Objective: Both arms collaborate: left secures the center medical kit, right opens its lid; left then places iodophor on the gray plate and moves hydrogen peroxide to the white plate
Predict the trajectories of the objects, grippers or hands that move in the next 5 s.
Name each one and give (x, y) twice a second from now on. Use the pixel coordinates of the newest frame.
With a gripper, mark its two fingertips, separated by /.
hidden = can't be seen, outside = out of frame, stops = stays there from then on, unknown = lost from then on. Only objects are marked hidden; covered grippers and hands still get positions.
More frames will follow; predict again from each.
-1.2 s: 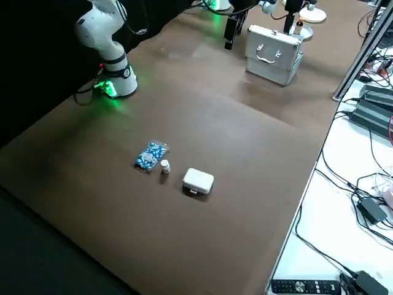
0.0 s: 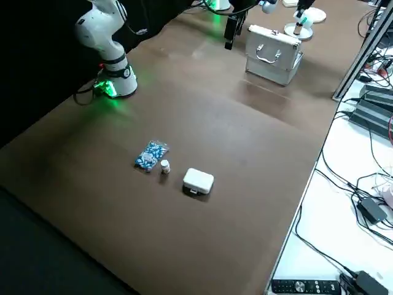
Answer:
white bottle with teal label: (305, 20) (315, 9) (323, 0) hidden hidden hidden (314, 3) (313, 5) stops
left gripper: (228, 49)/(238, 34) (228, 48)/(239, 34) (229, 48)/(240, 34) (230, 47)/(240, 33) (230, 47)/(240, 33) (230, 47)/(240, 33) (231, 47)/(241, 33) (232, 47)/(241, 33) (233, 48)/(242, 34) (234, 50)/(243, 35) (235, 51)/(244, 36)

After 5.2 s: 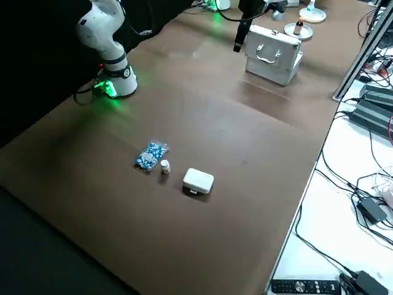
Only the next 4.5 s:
left gripper: (236, 52)/(245, 37) (233, 50)/(243, 35) (226, 44)/(237, 30) (218, 37)/(231, 22) (216, 37)/(229, 23) (219, 37)/(232, 23) (222, 37)/(235, 23) (224, 37)/(237, 23) (226, 37)/(239, 23) (227, 37)/(240, 23)

